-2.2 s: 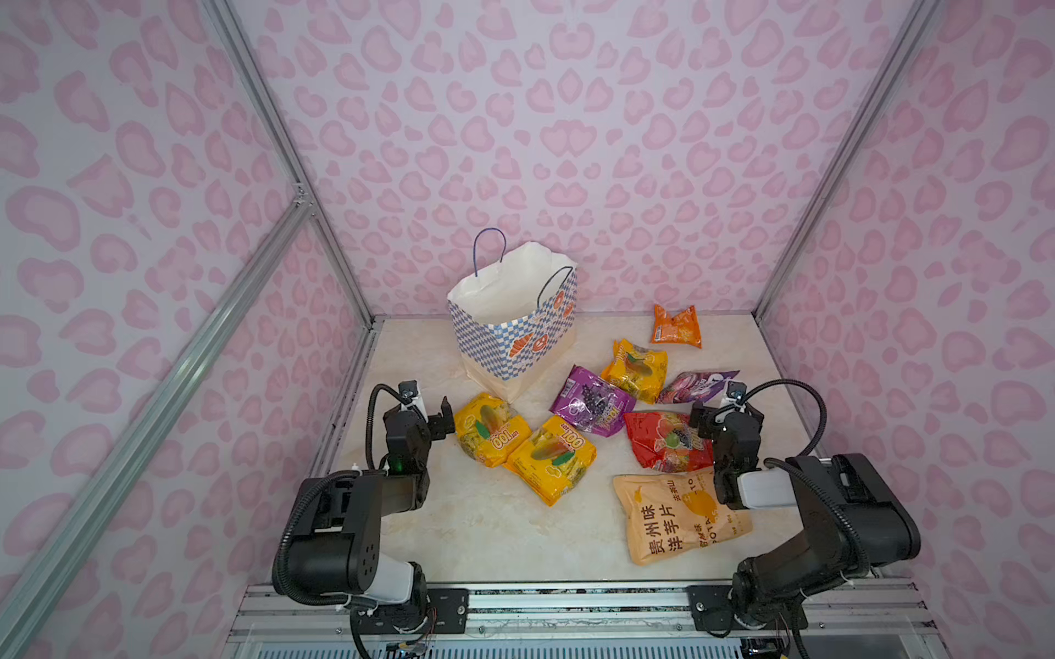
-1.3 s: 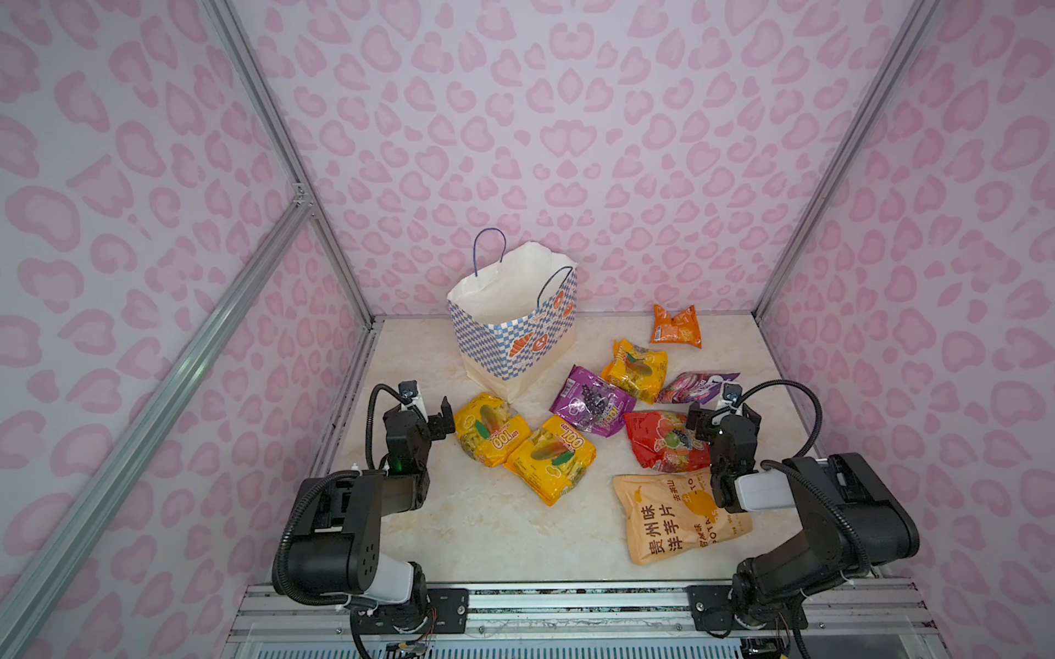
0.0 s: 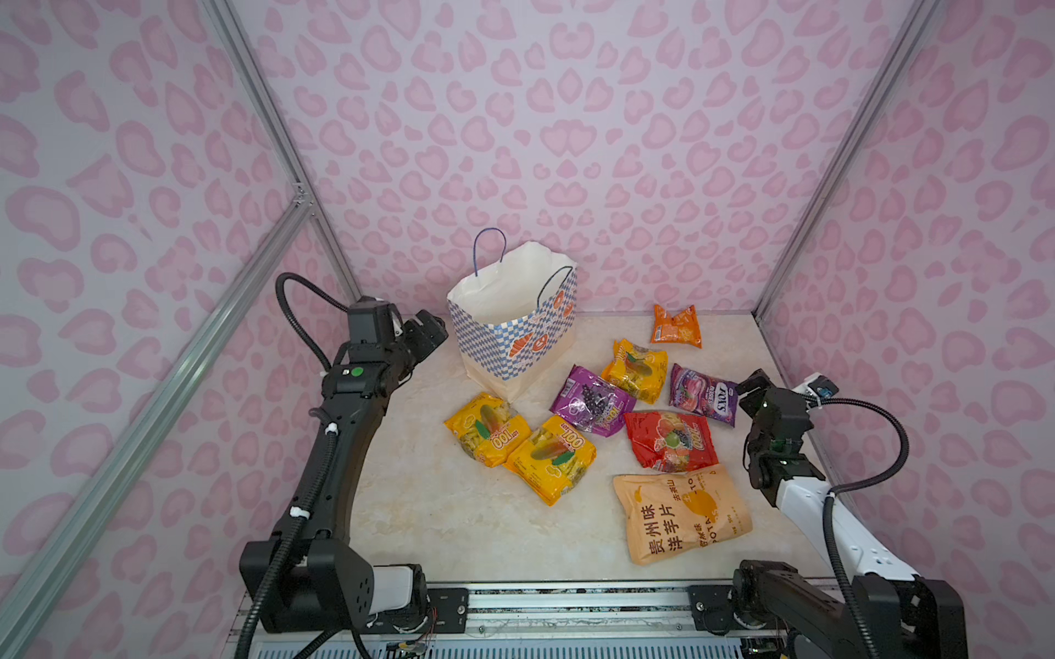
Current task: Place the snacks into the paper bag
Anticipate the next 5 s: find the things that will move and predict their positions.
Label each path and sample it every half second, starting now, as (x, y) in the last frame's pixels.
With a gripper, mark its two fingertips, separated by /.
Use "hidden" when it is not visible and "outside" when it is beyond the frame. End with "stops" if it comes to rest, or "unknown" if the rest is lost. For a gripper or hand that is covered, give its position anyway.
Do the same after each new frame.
blue checkered paper bag: (514, 316) (514, 316) (513, 316) (499, 311) (426, 335) (382, 381) (379, 409) (388, 416) stops
left gripper: (422, 311)/(445, 328) (464, 276)/(484, 297) (465, 289)/(477, 303) (446, 290)/(449, 300) (382, 332)/(382, 344) (364, 388)/(364, 400) (387, 416)/(387, 427) (408, 422)/(409, 432) (409, 429)/(410, 438) stops
right gripper: (737, 389)/(758, 371) (703, 397)/(717, 372) (685, 413)/(697, 388) (671, 424)/(677, 397) (628, 444)/(628, 414) (592, 457)/(588, 428) (578, 463)/(573, 436) (578, 468)/(574, 443) (573, 463)/(573, 447) (570, 455)/(571, 446) (574, 447)/(574, 440)

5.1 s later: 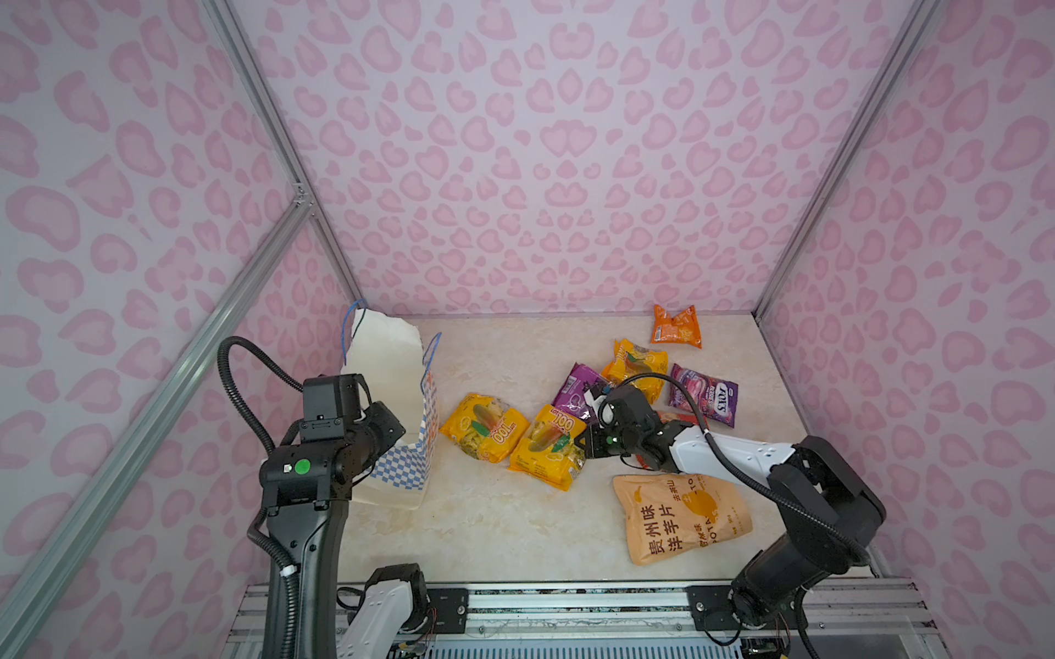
blue checkered paper bag: (387, 414) (401, 407) (414, 400) (412, 404) (409, 408) (407, 409) (404, 410) (401, 414) (394, 433) (406, 435) (419, 415)
yellow corn candy pouch: (551, 446) (567, 404) (584, 362) (521, 326) (458, 330) (431, 377) (414, 412) (415, 432) (429, 432) (445, 433) (447, 425)
yellow mango candy pouch: (483, 427) (485, 427) (488, 427) (488, 427) (488, 427) (487, 427) (486, 428) (486, 428) (496, 427) (511, 420) (513, 420)
left gripper: (401, 427)/(402, 433) (401, 431)/(404, 437) (402, 435)/(406, 442) (407, 444)/(410, 451) (408, 449)/(411, 456) (406, 451)/(409, 458) (407, 451)/(411, 458) (409, 450)/(412, 456) (407, 453)/(411, 460) (407, 455)/(411, 461) (414, 412)/(415, 420)
right gripper: (575, 445)/(575, 438) (584, 399)/(584, 392) (593, 353)/(593, 346) (529, 310)/(529, 304) (460, 313)/(460, 306) (426, 359)/(426, 352) (407, 395)/(407, 389) (411, 400)/(399, 384) (448, 386)/(432, 362) (519, 381)/(499, 351) (551, 409)/(544, 387)

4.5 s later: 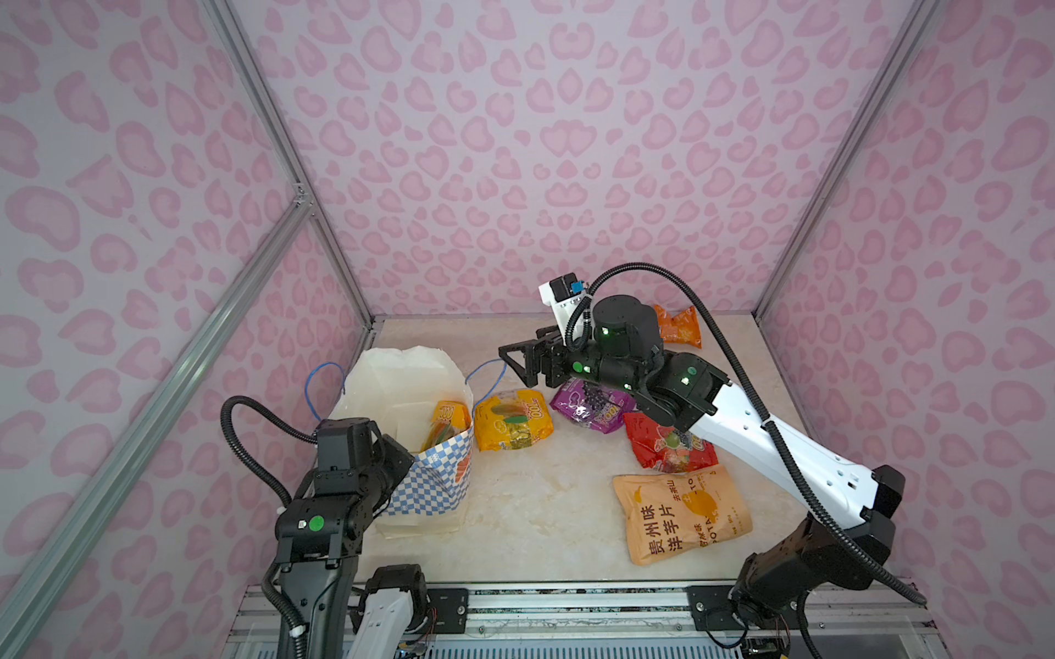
blue checkered paper bag: (406, 435) (419, 415) (422, 362) (424, 382) (431, 387) (434, 389) (452, 392) (490, 386) (501, 388) (495, 406) (492, 413)
yellow corn candy pouch: (445, 433) (447, 425) (442, 381) (445, 399) (447, 405) (449, 405) hidden hidden (518, 409) (514, 412) (510, 414)
yellow mango candy pouch: (511, 420) (513, 420) (509, 420) (509, 420) (508, 415) (522, 401) (545, 388) (570, 381) (584, 379) (596, 350) (553, 313)
left gripper: (407, 455)/(411, 461) (414, 412)/(415, 420) (409, 369)/(411, 377) (411, 405)/(411, 415) (423, 413)/(421, 421) (428, 408)/(426, 416) (453, 391)/(451, 398) (490, 358)/(488, 364) (487, 375)/(486, 382) (467, 419)/(466, 426) (462, 433)/(460, 440)
right gripper: (519, 381)/(499, 351) (551, 409)/(544, 387) (541, 432)/(536, 417) (531, 435)/(531, 422) (529, 421)/(530, 415) (538, 404)/(539, 397) (558, 390)/(558, 383) (580, 384)/(580, 377) (592, 383)/(592, 376) (604, 360)/(604, 354) (567, 331)/(567, 325)

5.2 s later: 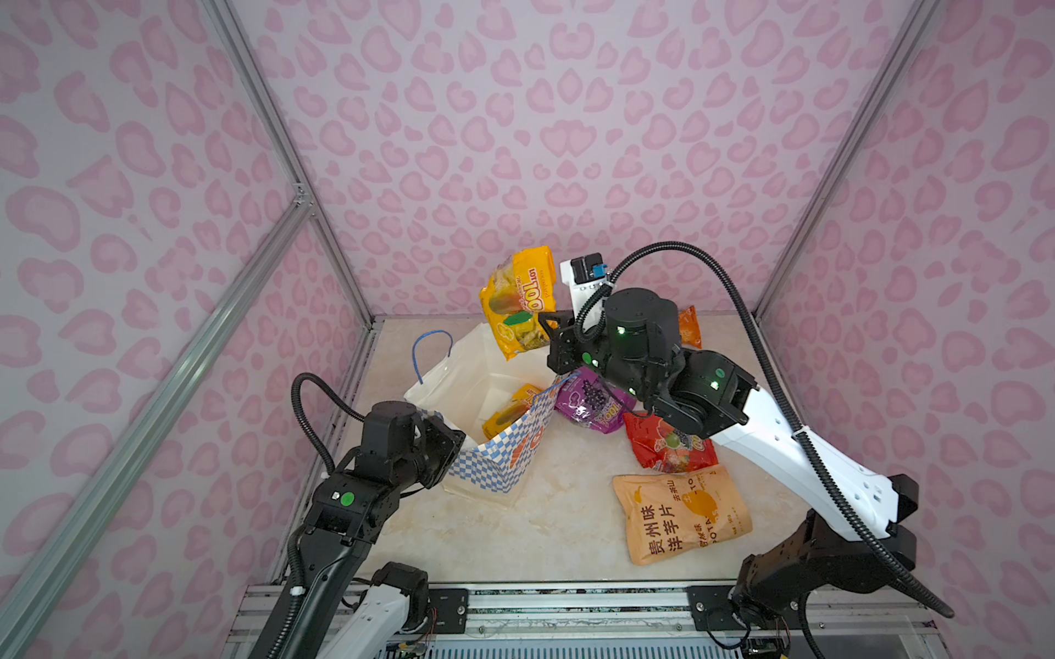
yellow corn candy pouch: (509, 414) (506, 418) hidden (497, 432) stops
yellow mango candy pouch: (521, 301) (478, 371) (480, 405) (503, 414) (518, 418) stops
left gripper: (463, 433)/(462, 440) (465, 433)/(463, 440) (462, 433)/(460, 440) (461, 430)/(461, 438) (454, 410)/(468, 427) (438, 392)/(453, 428) (463, 366)/(467, 402) (468, 362)/(468, 394) (468, 368)/(468, 398) stops
right gripper: (539, 321)/(539, 315) (493, 379)/(493, 372) (485, 422)/(485, 414) (489, 434)/(475, 411) (514, 416)/(495, 383) (570, 418)/(559, 381) (601, 428)/(592, 393) (604, 423)/(592, 390) (584, 434)/(568, 402) (573, 412)/(563, 388) (560, 370)/(555, 358)

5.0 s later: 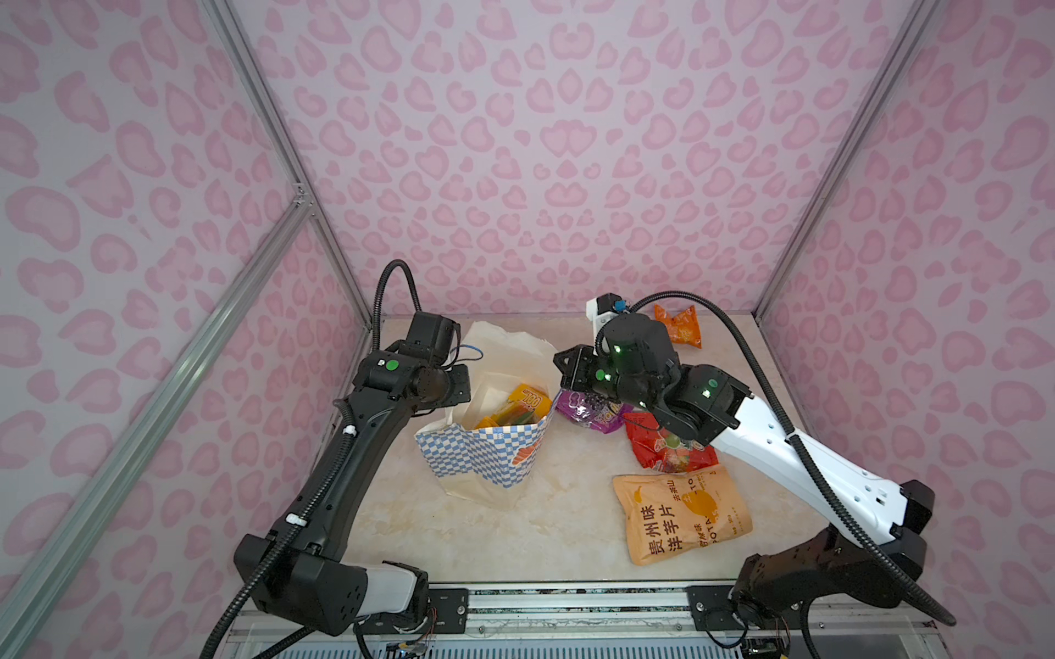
yellow corn candy pouch: (496, 430) (516, 438) (508, 438) (498, 435) stops
large tan potato chip bag: (681, 514) (681, 514) (681, 514) (681, 514) (681, 514) (681, 514) (680, 514) (673, 507) (665, 482) stops
left gripper: (465, 371)/(467, 399) (452, 387)/(458, 409) (452, 394)/(458, 412) (448, 400)/(454, 418) stops
right gripper: (559, 367)/(554, 356) (556, 349)/(551, 339) (551, 349)/(546, 339) (611, 390)/(605, 364) (656, 434)/(647, 400) (684, 482)/(670, 450) (706, 524)/(688, 493) (690, 520)/(671, 492) (687, 482)/(673, 459) (683, 484)/(672, 464) (678, 477)/(669, 462)

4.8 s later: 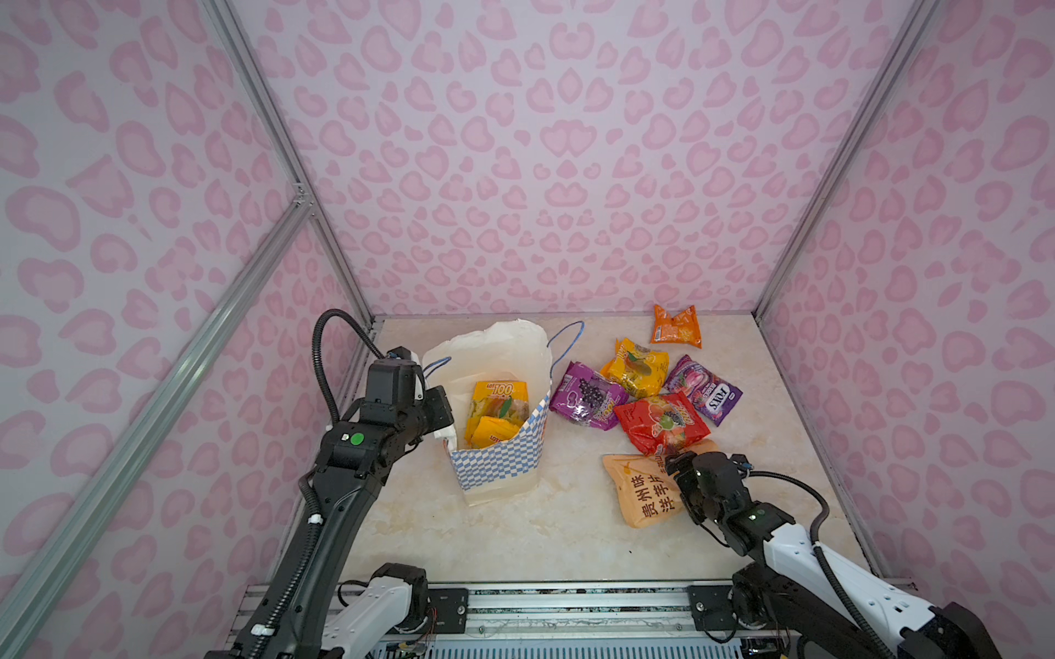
large tan potato chip bag: (664, 483) (663, 476) (672, 476) (684, 431) (655, 345) (552, 310) (506, 359) (496, 388) (487, 394) (481, 398) (475, 401)
right gripper: (678, 478)/(668, 460) (678, 476)/(673, 466) (687, 472)/(683, 463) (694, 420)/(693, 412) (659, 332)/(659, 323) (547, 297)/(546, 288) (496, 347)/(494, 339) (484, 377)/(482, 368) (473, 380)/(471, 371) (470, 388)/(466, 375) (467, 395)/(461, 378)

